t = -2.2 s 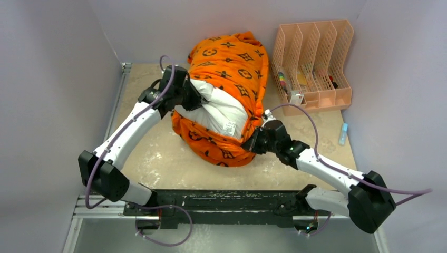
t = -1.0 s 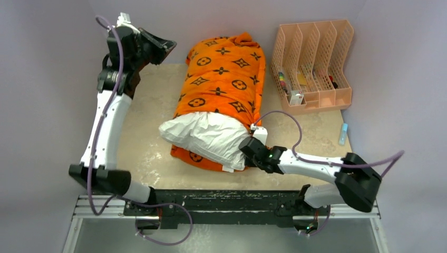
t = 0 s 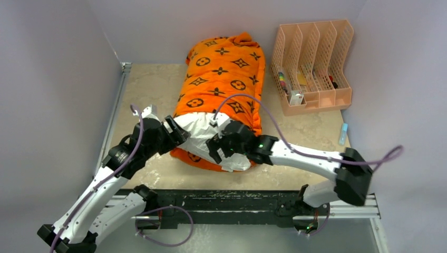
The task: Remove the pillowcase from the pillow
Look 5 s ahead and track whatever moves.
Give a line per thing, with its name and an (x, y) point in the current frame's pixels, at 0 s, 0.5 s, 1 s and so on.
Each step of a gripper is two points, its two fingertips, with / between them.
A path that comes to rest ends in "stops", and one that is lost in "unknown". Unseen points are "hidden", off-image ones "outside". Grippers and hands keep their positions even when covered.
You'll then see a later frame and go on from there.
white pillow: (219, 106) (214, 106) (204, 108) (205, 110) (207, 111) (207, 109) (207, 100) (205, 103) (202, 100) (197, 99) (192, 97)
orange patterned pillowcase: (222, 95) (220, 97) (215, 103) (215, 105) (215, 105) (215, 103) (215, 94) (211, 92) (208, 91) (206, 91) (203, 91)
robot's left gripper: (175, 141)/(189, 134) (178, 149)/(190, 139) (175, 139)/(185, 127) (186, 136)/(187, 135) (179, 144)/(180, 143) (180, 139)/(181, 138) (178, 128)/(179, 127) (178, 131)/(190, 121) (178, 136)/(190, 126) (179, 142)/(191, 131) (173, 140)/(187, 128)
robot's right gripper: (210, 153)/(224, 140) (213, 141)/(213, 141) (187, 135)/(187, 135) (190, 143)/(192, 142) (223, 135)/(241, 127) (225, 163)/(237, 154) (238, 130)/(239, 130) (229, 139)/(230, 138) (211, 128)/(211, 128) (192, 116)/(193, 116) (190, 120)/(190, 120)

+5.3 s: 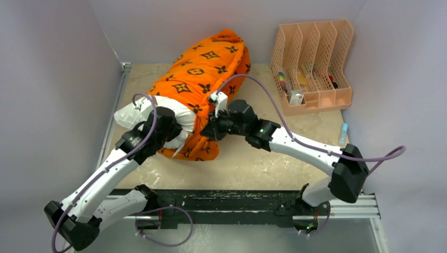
white pillow: (189, 96) (190, 99) (192, 102) (189, 105) (195, 112) (197, 132) (206, 138) (209, 138) (222, 142) (222, 141) (221, 138)
orange patterned pillowcase: (202, 92) (204, 93) (207, 94) (204, 96) (208, 96) (220, 116) (225, 130) (228, 131) (242, 137) stops
robot's left gripper: (177, 125)/(178, 124) (172, 120)/(173, 119) (174, 134)/(175, 134) (177, 146)/(183, 143) (164, 130)/(181, 121) (158, 128)/(177, 119) (151, 124)/(171, 113) (150, 131)/(169, 121) (138, 129)/(159, 117) (148, 120)/(164, 107) (158, 119)/(165, 105)
robot's right gripper: (201, 133)/(201, 133) (222, 137)/(222, 137) (226, 129)/(237, 127) (216, 105)/(235, 98) (210, 103)/(212, 101) (208, 141)/(209, 141) (222, 100)/(244, 93) (281, 118)/(281, 118) (319, 128)/(319, 128) (312, 127)/(312, 127) (303, 126)/(303, 126)

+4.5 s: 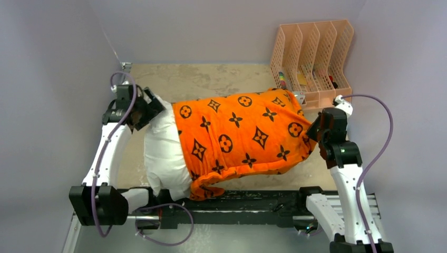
white pillow: (222, 141) (221, 138) (213, 135) (201, 135) (200, 138) (207, 139) (214, 141) (211, 143) (200, 139) (205, 142) (211, 144)
orange patterned pillowcase: (242, 138) (242, 136) (235, 134) (223, 132) (224, 137) (227, 142) (237, 145) (236, 145) (220, 142) (226, 144) (232, 146)
robot's left gripper: (148, 121)/(163, 108) (159, 118)/(165, 104) (164, 103)/(164, 102) (133, 104)/(133, 103) (130, 116)/(131, 114) (153, 104)/(153, 103) (164, 103)/(164, 103) (146, 107)/(147, 107) (141, 102)/(142, 101) (148, 108)/(149, 107) (140, 113)/(141, 112)
robot's right gripper: (311, 127)/(311, 127) (303, 126)/(303, 126) (311, 125)/(311, 125) (330, 122)/(330, 122) (341, 116)/(341, 116) (297, 99)/(311, 102) (256, 112)/(267, 112) (310, 108)/(310, 108) (294, 108)/(306, 115) (276, 119)/(281, 126) (317, 114)/(317, 114)

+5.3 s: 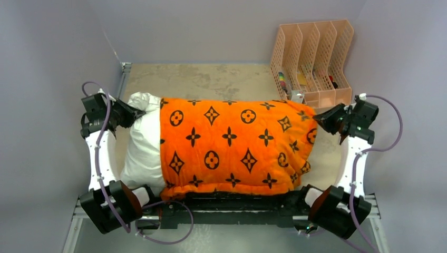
white pillow: (214, 145) (213, 144) (211, 143) (214, 143) (225, 142) (217, 138) (219, 130) (224, 122) (225, 123) (227, 120) (227, 114)
orange patterned pillowcase: (235, 147) (234, 147) (233, 147) (241, 147) (260, 147) (245, 144) (242, 135) (243, 127) (243, 128) (248, 124) (254, 124)
robot's left gripper: (142, 113)/(143, 112) (150, 108)/(151, 108) (155, 106)/(156, 105) (157, 108)/(158, 107) (162, 106)/(163, 105) (152, 104)/(156, 99) (134, 114)/(145, 101) (154, 129)/(164, 118) (164, 122)/(164, 121) (161, 117)/(161, 116) (159, 102)/(159, 101)
robot's right gripper: (315, 116)/(316, 118) (247, 94)/(259, 94) (173, 113)/(187, 104) (199, 109)/(199, 109) (249, 107)/(250, 107) (207, 143)/(223, 133) (217, 135)/(219, 134) (219, 114)/(220, 113) (201, 118)/(216, 109) (189, 138)/(197, 129) (225, 135)/(225, 135)

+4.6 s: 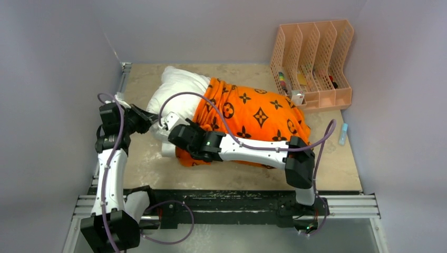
white pillow: (227, 120) (228, 114) (225, 116) (223, 121) (221, 122) (219, 124) (216, 127) (217, 135) (217, 144) (217, 148) (216, 149)
orange patterned pillowcase: (248, 124) (255, 124) (254, 127) (253, 130) (256, 131) (256, 131) (254, 133) (251, 140) (250, 147) stops
robot's left gripper: (160, 117)/(161, 116) (159, 98)/(159, 97) (158, 92)/(158, 91) (153, 117)/(154, 116) (146, 122)/(147, 121) (135, 124)/(142, 113) (159, 102)/(174, 94) (170, 90)/(188, 85) (185, 111)/(186, 111) (179, 118)/(181, 117) (169, 121)/(170, 121)
robot's right gripper: (193, 135)/(198, 128) (232, 138)/(233, 138) (235, 146)/(244, 143) (236, 120)/(253, 116) (282, 115)/(282, 115) (274, 116)/(282, 117) (255, 100)/(267, 100) (237, 130)/(237, 130) (238, 127)/(252, 123) (247, 116)/(257, 115) (329, 103)/(329, 103)

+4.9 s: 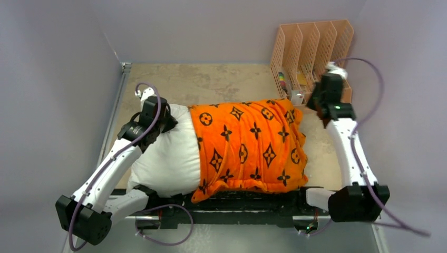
white pillow: (217, 149) (214, 150) (215, 150) (214, 149) (215, 149) (215, 149) (215, 149) (217, 149) (221, 149) (221, 146) (213, 140)
orange patterned pillowcase: (249, 147) (245, 146) (248, 147) (245, 145) (246, 145) (247, 145) (247, 146) (251, 148) (260, 150) (259, 149) (250, 145)
robot's left gripper: (173, 120)/(174, 119) (170, 121)/(171, 121) (171, 120)/(172, 119) (168, 121)/(169, 120) (169, 121)/(170, 120) (168, 121)/(169, 121) (171, 121)/(172, 120) (172, 122)/(173, 121) (177, 123)/(178, 122) (168, 106)/(169, 105) (164, 98)/(169, 95)
robot's right gripper: (310, 101)/(310, 101) (262, 104)/(274, 104) (269, 112)/(269, 112) (271, 101)/(281, 101) (237, 118)/(237, 118) (289, 95)/(294, 96) (202, 117)/(213, 110) (203, 115)/(203, 114) (256, 106)/(256, 106) (233, 116)/(247, 110) (200, 143)/(218, 134)

